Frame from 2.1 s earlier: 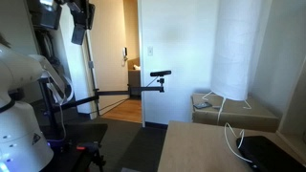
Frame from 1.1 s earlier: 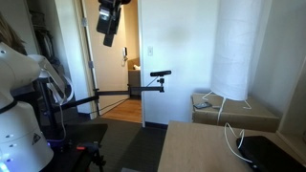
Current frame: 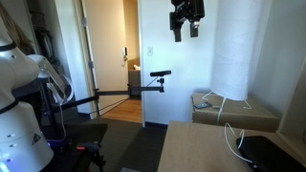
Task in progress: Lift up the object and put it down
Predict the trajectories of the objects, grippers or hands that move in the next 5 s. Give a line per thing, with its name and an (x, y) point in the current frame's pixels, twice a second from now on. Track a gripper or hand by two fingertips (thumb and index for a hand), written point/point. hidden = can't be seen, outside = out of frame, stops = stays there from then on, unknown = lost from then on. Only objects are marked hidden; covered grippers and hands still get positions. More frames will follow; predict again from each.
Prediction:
gripper: (195, 38)/(179, 42) (200, 35)/(183, 40) (200, 35)/(183, 40) (205, 40)/(188, 44) (228, 44)/(208, 46) (246, 41)/(223, 40) (245, 41)/(223, 40) (245, 41)/(223, 40) (246, 41)/(223, 40) (248, 52)/(225, 49) (253, 92)/(230, 79)

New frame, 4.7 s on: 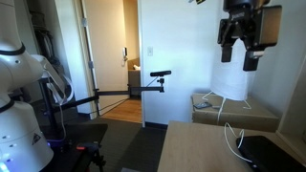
gripper: (251, 70)/(228, 62) (254, 107)/(232, 90) (258, 126)/(236, 105) (262, 129)/(239, 107) (258, 134)/(236, 111) (246, 166)/(228, 136) outside/(212, 152) outside/(203, 159) outside/(202, 159) outside/(202, 157) outside/(210, 154)

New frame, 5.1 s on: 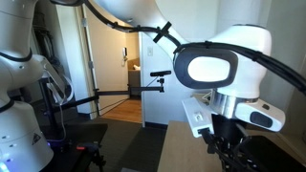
gripper: outside/(211, 154) outside/(217, 162) outside/(219, 164) outside/(219, 164) outside/(218, 165) outside outside outside outside outside outside

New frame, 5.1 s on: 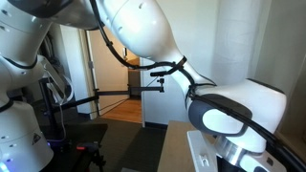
gripper: outside outside outside outside outside outside outside outside outside outside outside/(204, 170)

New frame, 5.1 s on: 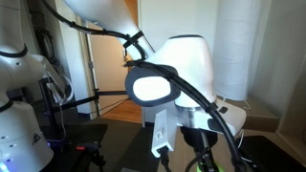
green tennis ball: (210, 170) (214, 166) (215, 159) (213, 151) (209, 136) (204, 130) (200, 142) (195, 153) (192, 162) hidden hidden
human hand: outside outside outside outside (22, 30)/(33, 36) (18, 22)/(29, 28) outside outside outside outside outside
gripper: outside/(203, 170) outside/(206, 165) outside/(208, 156) (215, 166)/(205, 151) (213, 147)/(203, 135) (206, 139)/(196, 128) (197, 143)/(189, 132) (193, 153)/(186, 140) (196, 157)/(185, 138) (198, 162)/(187, 142) (200, 170)/(190, 147)

